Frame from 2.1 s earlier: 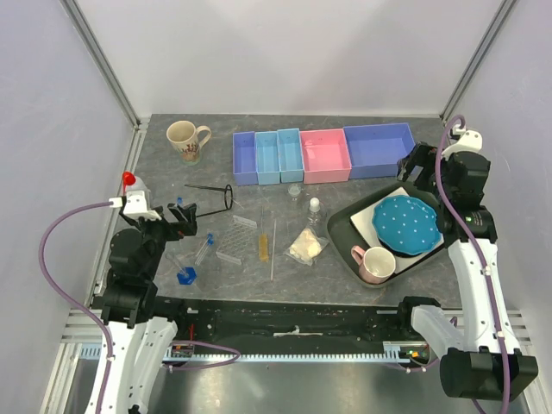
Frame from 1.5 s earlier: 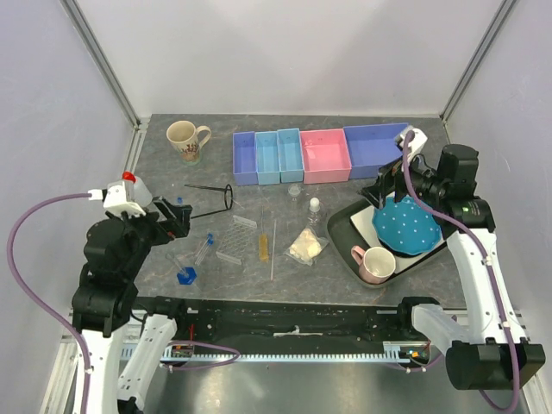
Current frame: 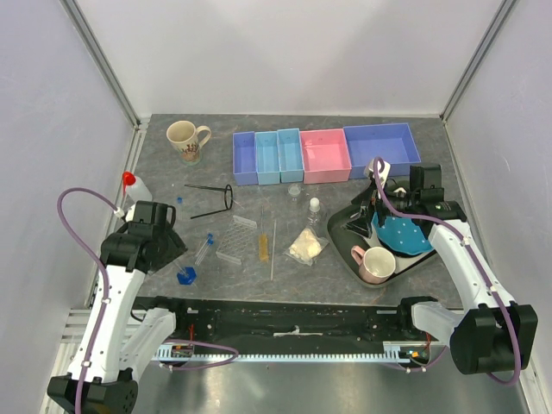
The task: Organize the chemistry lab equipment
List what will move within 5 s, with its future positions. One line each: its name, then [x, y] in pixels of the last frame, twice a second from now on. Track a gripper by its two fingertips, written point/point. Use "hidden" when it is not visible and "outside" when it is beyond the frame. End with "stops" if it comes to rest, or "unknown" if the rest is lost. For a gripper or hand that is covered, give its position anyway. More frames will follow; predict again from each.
clear graduated cylinder with blue base: [179, 268] [182, 265] [184, 263] [194, 258] [235, 243] [262, 229] [270, 232] [285, 216] [318, 179] [326, 160] [325, 149]
robot's left gripper: [163, 263]/[180, 251] [167, 259]/[178, 251] [170, 257]/[176, 253] [176, 251]/[181, 247] [218, 229]/[222, 227] [243, 218]/[246, 216] [247, 219]/[250, 217] [237, 215]/[251, 209] [206, 205]/[229, 207] [200, 222]/[226, 224] [199, 227]/[224, 229]
robot's right gripper: [341, 225]/[351, 202] [341, 226]/[350, 203] [341, 227]/[350, 203] [335, 237]/[339, 211] [299, 248]/[292, 219] [271, 248]/[268, 221] [267, 240]/[267, 235] [273, 236]/[273, 231] [314, 192]/[316, 187] [316, 143]/[320, 141] [319, 141]/[323, 139]

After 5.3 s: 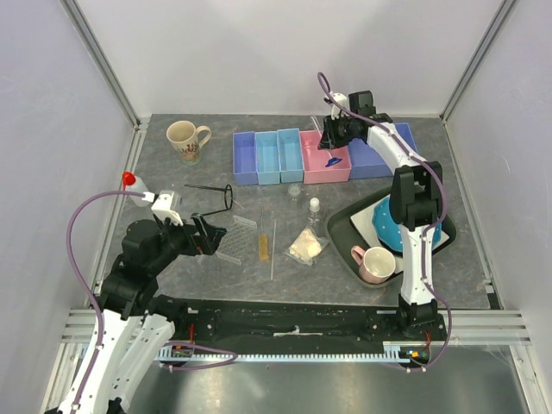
clear graduated cylinder with blue base: [324, 143] [325, 148] [325, 153] [326, 159] stops
robot's left gripper: [199, 226]/[224, 228] [199, 227]/[225, 228] [199, 226]/[224, 228] [199, 226]/[224, 228] [199, 226]/[224, 228] [203, 227]/[228, 227] [215, 226]/[233, 224] [220, 203]/[232, 202] [223, 202]/[229, 201] [226, 201]/[227, 201] [222, 197]/[223, 197]
robot's right gripper: [320, 147]/[324, 146] [322, 154]/[326, 153] [319, 159]/[324, 156] [320, 160]/[328, 155] [326, 163]/[338, 152] [344, 198]/[361, 176] [351, 201]/[370, 182] [351, 201]/[370, 183] stops

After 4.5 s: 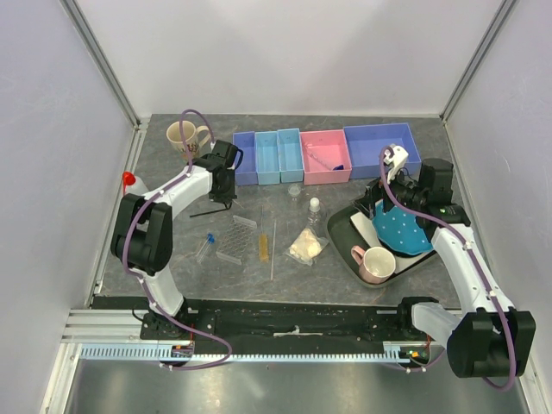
black wire tripod stand: [212, 198] [218, 196] [253, 196] [288, 198] [299, 199] [305, 200] [307, 202] [319, 184] [355, 149] [385, 137] [381, 141]
robot's left gripper: [226, 202]/[227, 202] [222, 196]/[222, 196] [261, 209]/[261, 209] [297, 214]/[297, 214] [303, 212]/[303, 212] [305, 212]/[305, 212] [307, 215]/[307, 215] [297, 213]/[307, 220] [218, 195]/[246, 208] [211, 219]/[239, 231] [212, 219]/[240, 232]
robot's right gripper: [351, 201]/[370, 183] [351, 205]/[368, 186] [336, 216]/[343, 199] [319, 220]/[320, 207] [313, 223]/[312, 212] [313, 221]/[312, 216] [315, 217]/[314, 212] [318, 209]/[318, 209] [359, 141]/[359, 141] [384, 147]/[384, 147] [374, 152]/[374, 151]

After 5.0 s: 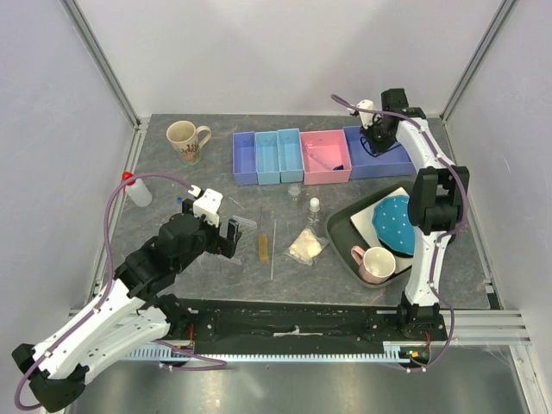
robot's right gripper: [374, 152]/[374, 151] [367, 158]/[369, 155] [365, 155]/[369, 151] [362, 154]/[367, 150] [358, 157]/[363, 153] [354, 161]/[360, 156] [348, 173]/[357, 162] [336, 195]/[347, 177] [335, 206]/[345, 188] [335, 207]/[345, 188] [329, 211]/[339, 191]

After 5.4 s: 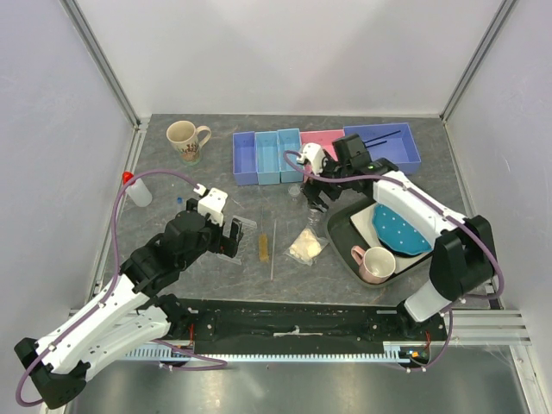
small clear flask with white cap: [314, 214] [314, 214] [314, 214] [314, 214] [313, 208] [310, 187] [304, 162] [291, 155] stops
robot's right gripper: [309, 205]/[321, 182] [304, 219]/[317, 197] [306, 222]/[318, 201] [306, 221]/[318, 202] [307, 216]/[318, 196] [307, 197]/[320, 176] [295, 158]/[309, 136] [283, 156]/[295, 136] [286, 160]/[297, 140] [285, 158]/[294, 138] [284, 158]/[293, 136]

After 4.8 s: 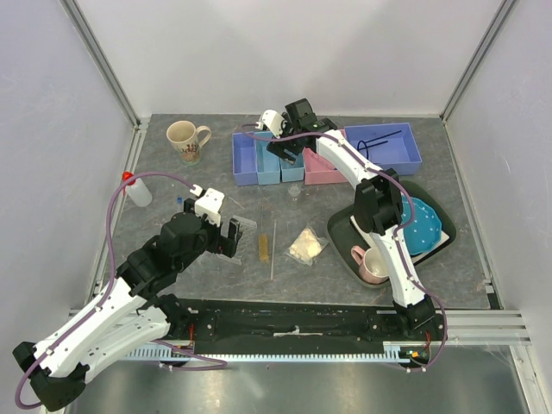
robot's right gripper: [284, 158]/[294, 137] [282, 159]/[292, 136] [277, 151]/[287, 126] [280, 155]/[294, 130] [284, 156]/[297, 132] [286, 157]/[295, 133] [285, 160]/[293, 136] [285, 158]/[292, 138] [285, 155]/[292, 135] [284, 149]/[292, 129] [282, 150]/[293, 126]

